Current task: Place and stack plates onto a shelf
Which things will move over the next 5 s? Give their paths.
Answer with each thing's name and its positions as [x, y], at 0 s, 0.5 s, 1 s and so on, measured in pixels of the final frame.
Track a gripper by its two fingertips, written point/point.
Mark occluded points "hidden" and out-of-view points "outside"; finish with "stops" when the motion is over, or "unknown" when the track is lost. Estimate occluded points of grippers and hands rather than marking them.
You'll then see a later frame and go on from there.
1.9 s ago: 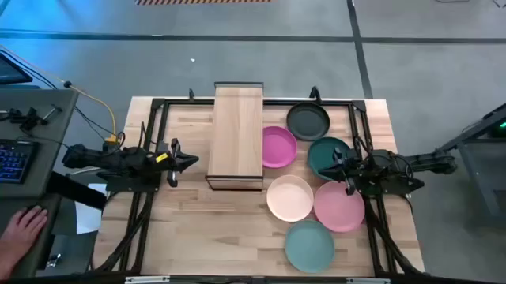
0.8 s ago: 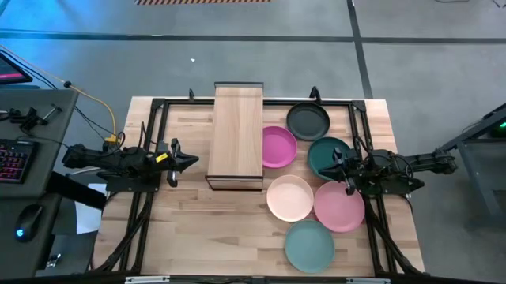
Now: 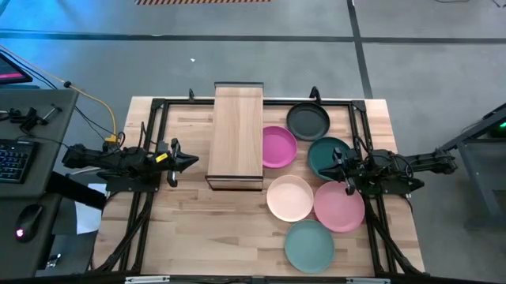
black plate: [308, 121] [308, 121] [308, 121] [308, 121] [308, 121] [308, 121] [308, 121] [308, 121] [308, 115] [307, 109] [304, 97]
robot's right gripper: [318, 172]/[318, 172] [319, 172]/[318, 172] [318, 172]/[318, 172] [337, 133]/[337, 133] [337, 110]/[339, 109] [323, 120]/[334, 122] [322, 124]/[333, 126] [322, 128]/[330, 131] [327, 128]/[327, 128] [326, 114]/[326, 114] [333, 92]/[333, 92]

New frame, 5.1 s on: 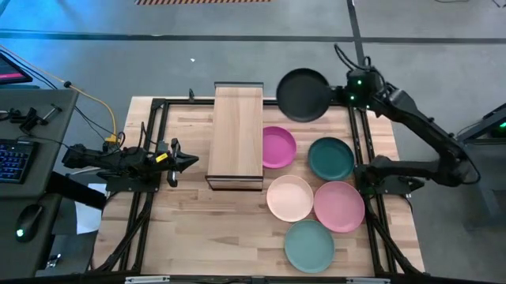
black plate: [304, 95] [255, 98] [240, 103] stops
robot's left gripper: [198, 159]/[198, 159] [198, 159]/[198, 159] [198, 159]/[198, 159] [198, 159]/[198, 159] [198, 159]/[198, 159] [198, 159]/[198, 159] [198, 159]/[198, 159] [198, 159]/[198, 159] [192, 146]/[192, 146] [184, 120]/[185, 123] [189, 123]/[190, 127]
robot's right gripper: [326, 94]/[326, 94] [279, 99]/[279, 99] [263, 106]/[263, 106] [264, 103]/[264, 103] [264, 103]/[264, 103] [260, 100]/[265, 102] [281, 114]/[287, 111] [293, 130]/[296, 128] [298, 138]/[299, 133] [300, 132]/[300, 128] [297, 132]/[298, 129]

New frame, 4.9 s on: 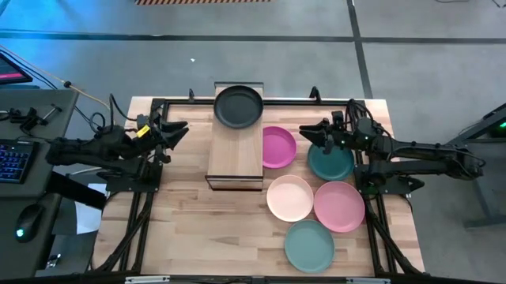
magenta plate: [274, 147] [274, 147] [274, 147] [274, 148] [286, 133] [273, 119] [260, 106] [247, 93] [241, 99] [237, 104] [237, 104]
robot's right gripper: [300, 131]/[300, 128] [298, 140]/[304, 139] [291, 146]/[297, 145] [291, 145]/[291, 145] [306, 126]/[306, 126] [326, 122]/[326, 122] [309, 91]/[309, 91] [268, 89]/[268, 89] [260, 97]/[260, 97] stops

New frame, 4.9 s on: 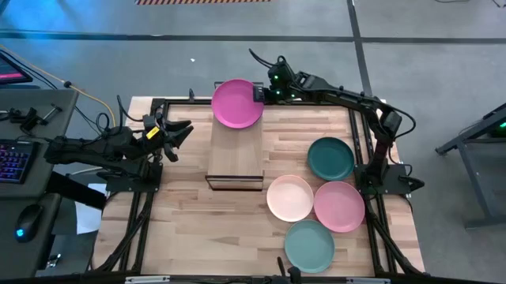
robot's right gripper: [259, 100]/[259, 100] [257, 99]/[259, 99] [255, 99]/[261, 99] [267, 96]/[273, 94] [292, 125]/[297, 122] [293, 128]/[294, 123] [292, 128]/[294, 124] [292, 133]/[292, 129] [303, 182]/[306, 178] [304, 188]/[309, 184] [304, 188]/[307, 186]

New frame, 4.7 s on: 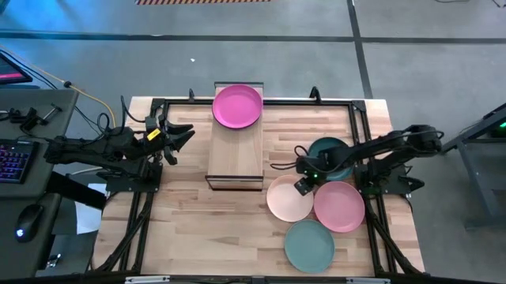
cream plate: [290, 198] [290, 196] [289, 194] [289, 194] [288, 193] [287, 192] [287, 192] [287, 192] [295, 195] [304, 197] [268, 161]
robot's right gripper: [302, 189]/[308, 185] [304, 186]/[305, 186] [305, 180]/[305, 180] [308, 176]/[308, 176] [305, 180]/[305, 180] [303, 180]/[305, 179] [301, 180]/[307, 176] [301, 184]/[306, 181] [305, 181]/[305, 181] [319, 185]/[319, 185] [283, 143]/[283, 143]

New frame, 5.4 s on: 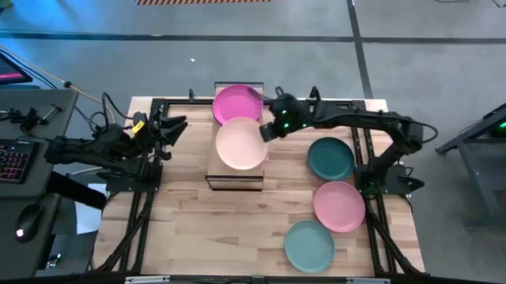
cream plate: [242, 144] [240, 153] stops
dark teal plate: [330, 159] [330, 159] [330, 159] [330, 159] [330, 159] [330, 159] [330, 159] [330, 159] [327, 159] [318, 159] [315, 159]
robot's right gripper: [262, 135]/[262, 135] [261, 145]/[261, 145] [257, 142]/[260, 141] [283, 134]/[288, 130] [291, 140]/[294, 137] [292, 138]/[293, 134] [294, 147]/[296, 144] [318, 162]/[321, 162] [310, 158]/[310, 158] [295, 162]/[295, 162] [327, 153]/[327, 153]

